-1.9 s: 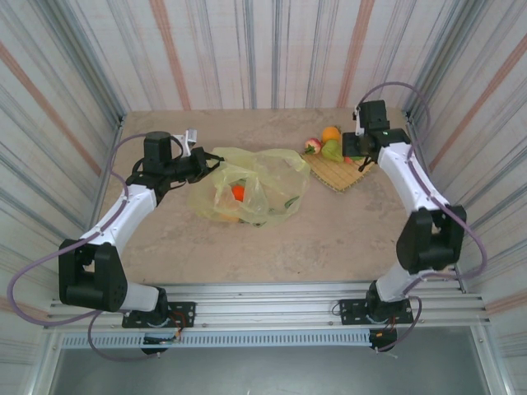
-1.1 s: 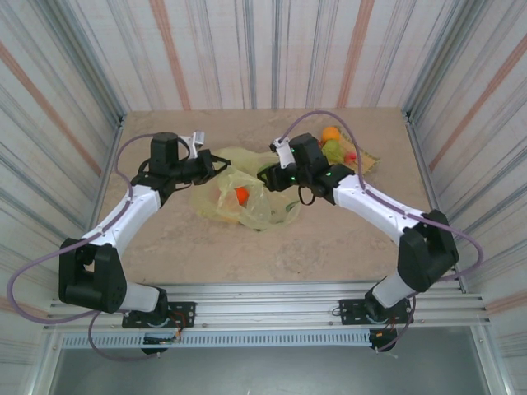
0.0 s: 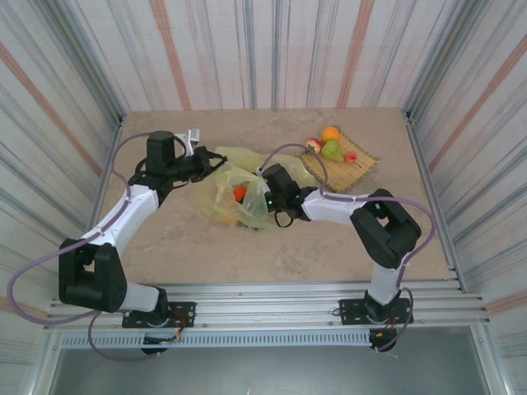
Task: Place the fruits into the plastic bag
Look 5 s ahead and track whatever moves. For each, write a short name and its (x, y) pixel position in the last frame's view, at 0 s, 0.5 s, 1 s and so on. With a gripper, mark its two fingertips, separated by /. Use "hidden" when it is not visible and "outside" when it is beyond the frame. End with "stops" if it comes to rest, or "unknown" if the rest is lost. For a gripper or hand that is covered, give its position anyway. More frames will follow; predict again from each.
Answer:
robot's right gripper: (240, 205)/(255, 201) (237, 203)/(258, 199) (256, 195)/(281, 189) (272, 193)/(296, 185) (303, 169)/(330, 162) (350, 144)/(378, 152) (353, 144)/(372, 153) (349, 150)/(365, 157) (347, 152)/(359, 158) stops

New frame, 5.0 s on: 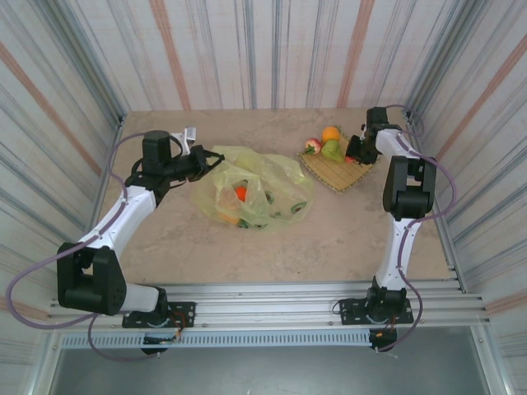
small red fruit: (350, 157) (350, 157) (355, 153) (296, 159) (268, 192) hidden hidden (268, 195) stops
robot's right gripper: (346, 155)/(356, 159) (347, 155)/(355, 159) (353, 150)/(360, 154) (296, 155)/(304, 155) (258, 187)/(267, 185) (250, 198)/(259, 196) (247, 198)/(261, 195) (248, 191)/(265, 187) (250, 183)/(265, 178) (274, 163)/(290, 158) (326, 137)/(356, 135)

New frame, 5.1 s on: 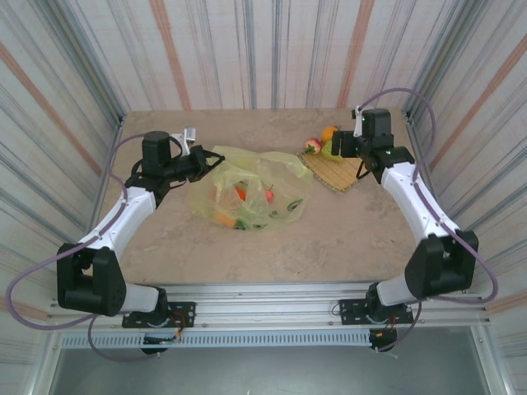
green pear: (332, 151) (332, 151) hidden hidden hidden hidden hidden (316, 139) (304, 153) (282, 166) (264, 175)
robot's left gripper: (223, 158)/(223, 158) (220, 157)/(221, 157) (221, 158)/(221, 158) (228, 164)/(228, 164) (228, 164)/(229, 164) (227, 165)/(231, 163) (224, 164)/(236, 160) (228, 151)/(254, 159) (233, 149)/(247, 159) (238, 157)/(238, 157) (237, 159)/(237, 159)
robot's right gripper: (333, 139)/(363, 139) (333, 149)/(361, 147) (325, 160)/(347, 149) (323, 159)/(341, 147) (322, 156)/(336, 146) (330, 156)/(344, 147) (330, 135)/(348, 130) (302, 145)/(319, 138) (296, 158)/(311, 152) (268, 173)/(281, 168) (248, 186)/(262, 182)

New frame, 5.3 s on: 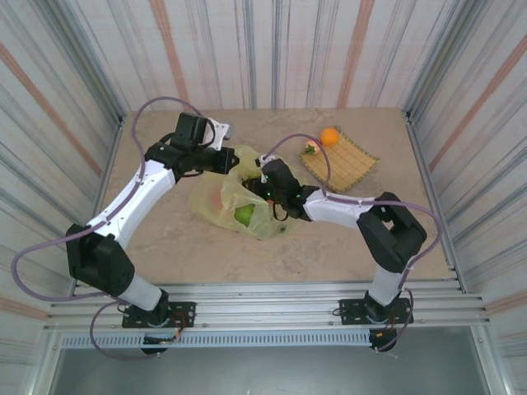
round green fruit: (244, 213) (247, 212) (249, 210) (251, 208) (252, 208) (255, 209) stops
small red fruit: (270, 202) (272, 198) (273, 195) (275, 193) stops
robot's right gripper: (245, 184)/(260, 180) (240, 174)/(256, 172) (236, 173)/(256, 169) (246, 176)/(263, 169) (285, 162)/(307, 155) (333, 134)/(358, 142) (318, 136)/(336, 150) (309, 135)/(327, 150) (308, 137)/(324, 150) (308, 139)/(322, 150) (309, 139)/(320, 148)

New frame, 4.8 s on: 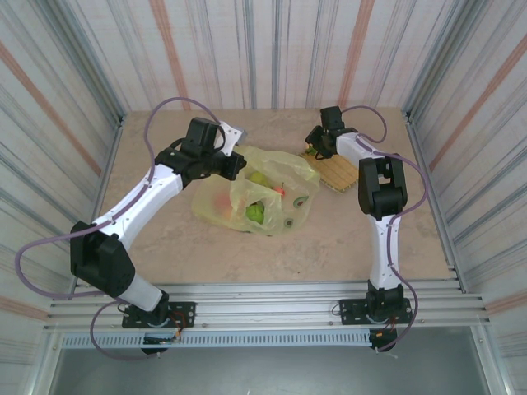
yellow plastic bag: (256, 192) (256, 192) (255, 191) (254, 191) (254, 191) (253, 191) (252, 190) (251, 190) (251, 190) (254, 189) (266, 184)
round green fruit: (256, 212) (256, 212) (256, 212) (256, 211) (256, 211) (256, 211) (256, 211) (256, 211) (256, 211) (259, 212) (271, 218)
green pear: (259, 181) (259, 181) (259, 181) (259, 180) (259, 180) (259, 180) hidden hidden hidden (266, 182) (290, 189)
red and yellow peach: (313, 146) (316, 148) (317, 140) (291, 162) (279, 188) (273, 188) hidden hidden (246, 179) (249, 181) (268, 190)
robot's left gripper: (245, 164)/(245, 164) (244, 164)/(244, 164) (246, 164)/(246, 164) (243, 160)/(243, 160) (243, 160)/(243, 160) (245, 162)/(245, 162) (244, 161)/(245, 161) (243, 161)/(244, 161) (242, 160)/(242, 160) (240, 158)/(240, 158) (247, 143)/(247, 143)
robot's right gripper: (309, 139)/(320, 149) (312, 142)/(323, 151) (330, 117)/(343, 124) (278, 172)/(292, 168) (275, 195)/(289, 188) (256, 185)/(270, 181) (239, 178)/(255, 177) (236, 178)/(258, 176) (248, 176)/(271, 174) (278, 180)/(302, 178) (292, 174)/(313, 170)

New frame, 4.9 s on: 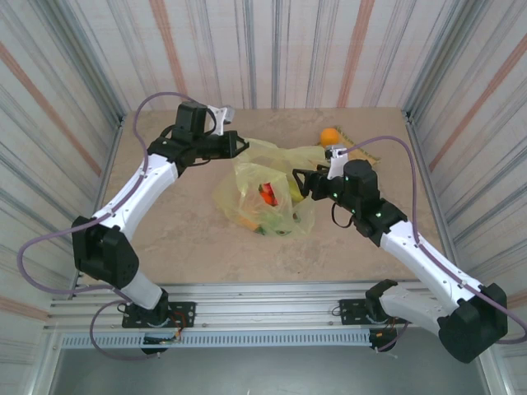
yellow plastic bag: (267, 186) (263, 177) (259, 178) (254, 179) stops
round green fruit: (271, 219) (273, 214) (266, 209) (259, 204) (256, 202) stops
green pear: (291, 190) (284, 186) (278, 181) (272, 176) stops
red and yellow peach: (268, 191) (265, 188) (259, 182) (252, 177) stops
robot's left gripper: (247, 145)/(247, 145) (230, 135)/(230, 135) (219, 133)/(219, 133) (231, 145)/(232, 145) (231, 146)/(231, 146) (226, 146)/(226, 146) stops
robot's right gripper: (294, 172)/(317, 168) (272, 178)/(290, 177) (260, 186)/(273, 181) (264, 214)/(276, 208) (277, 208)/(289, 199) (328, 136)/(352, 139) (333, 128)/(359, 135) (320, 126)/(345, 131) (321, 132)/(342, 135) (323, 136)/(338, 138) (332, 122)/(349, 126)

